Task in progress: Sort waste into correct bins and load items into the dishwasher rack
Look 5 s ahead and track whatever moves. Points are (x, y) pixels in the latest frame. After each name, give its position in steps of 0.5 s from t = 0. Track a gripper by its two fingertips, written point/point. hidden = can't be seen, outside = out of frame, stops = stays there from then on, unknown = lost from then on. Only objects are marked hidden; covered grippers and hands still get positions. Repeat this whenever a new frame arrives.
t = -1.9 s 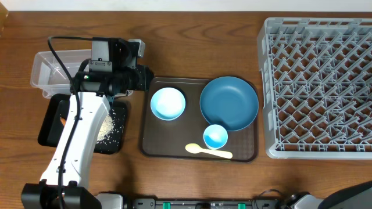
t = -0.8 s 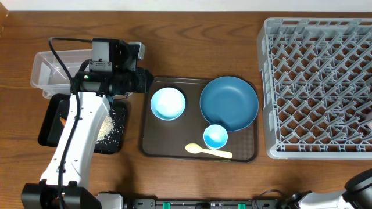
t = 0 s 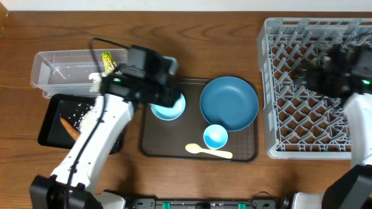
light blue cup: (215, 137) (215, 137) (216, 137) (213, 139) (195, 73) (200, 54) (211, 58) (214, 60) (214, 58) (242, 54) (293, 56)
left gripper: (178, 97)/(172, 105) (199, 124)/(190, 133) (208, 132)/(202, 139) (206, 133)/(202, 137) (184, 71)/(182, 75) (187, 54)/(187, 58) (196, 58)/(196, 62) (199, 60)/(199, 64) (198, 60)/(198, 64) (190, 65)/(189, 68) (179, 71)/(179, 75)
right gripper: (296, 71)/(296, 80) (272, 73)/(273, 81) (272, 74)/(273, 81) (271, 74)/(273, 81) (260, 66)/(264, 74) (235, 57)/(229, 79) (221, 46)/(217, 76) (219, 45)/(216, 74) (220, 45)/(216, 72) (247, 46)/(243, 65) (296, 52)/(291, 64)

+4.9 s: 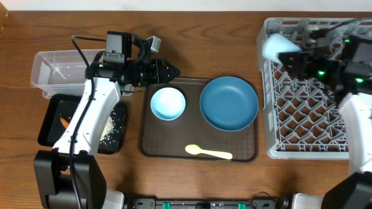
light blue cup: (280, 49) (346, 80) (361, 107) (362, 116) (360, 119) (356, 120) (353, 120) stops
left gripper: (180, 71)/(179, 74) (179, 73)/(178, 76) (178, 74)/(178, 77) (178, 75)/(178, 78) (178, 75)/(178, 78) (178, 75)/(178, 78) (177, 77)/(176, 80) (167, 84)/(166, 89) (159, 90)/(158, 96) stops
right gripper: (283, 47)/(278, 57) (347, 72)/(342, 88) (357, 99)/(367, 111) (357, 107)/(370, 117) (356, 108)/(369, 118) (355, 108)/(368, 118) (343, 102)/(356, 114) (289, 77)/(297, 90) (242, 60)/(247, 74) (230, 77)/(235, 91) (232, 87)/(236, 100)

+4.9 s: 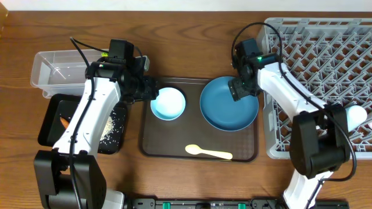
dark blue plate: (229, 103) (225, 106) (221, 106) (217, 100) (241, 54) hidden hidden hidden hidden (369, 42) (367, 41)
right gripper: (231, 86)/(236, 100) (234, 89)/(238, 100) (235, 92)/(239, 100) (233, 88)/(237, 96) (258, 47)/(261, 55) outside outside outside outside (366, 25)/(369, 34) (351, 16)/(358, 31)

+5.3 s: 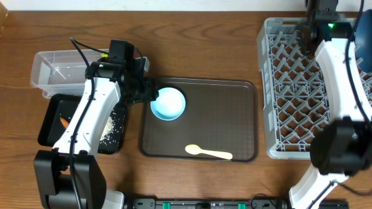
light blue bowl: (168, 103) (168, 103) (168, 103) (168, 103) (169, 103) hidden hidden (352, 18) (340, 31) (327, 38) (322, 39)
left gripper: (158, 90)/(156, 96) (130, 96)/(127, 102) (118, 97)/(115, 102) (111, 98)/(108, 103) stops
right gripper: (339, 15)/(348, 24) (210, 46)/(216, 62) (185, 75)/(192, 88) (171, 93)/(178, 103) (175, 96)/(180, 103) (214, 68)/(219, 73) (278, 18)/(283, 24) (356, 10)/(357, 17) (344, 22)/(345, 27) (328, 29)/(330, 34) (296, 47)/(302, 52)

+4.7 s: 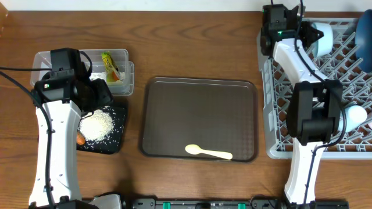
right gripper: (320, 31)/(323, 36) (281, 58)/(288, 63) (241, 86)/(254, 90) (210, 115)/(227, 118) (190, 141)/(207, 144) (185, 151)/(201, 154) (186, 153)/(202, 157) (188, 147)/(202, 151) stops

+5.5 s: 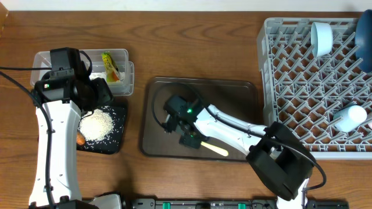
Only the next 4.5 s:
yellow plastic spoon: (206, 145) (194, 104) (194, 103) (194, 103) (195, 104) (196, 106) (197, 107) (216, 92) (246, 83) (281, 83)
right gripper: (183, 142)/(196, 146) (182, 113)/(193, 117) (191, 95)/(201, 103) (184, 105)/(194, 107) (184, 108)/(193, 108) (186, 109)/(194, 108) (188, 111)/(196, 108) (210, 95)/(219, 93) (242, 85)/(250, 83) (277, 82)/(285, 82)

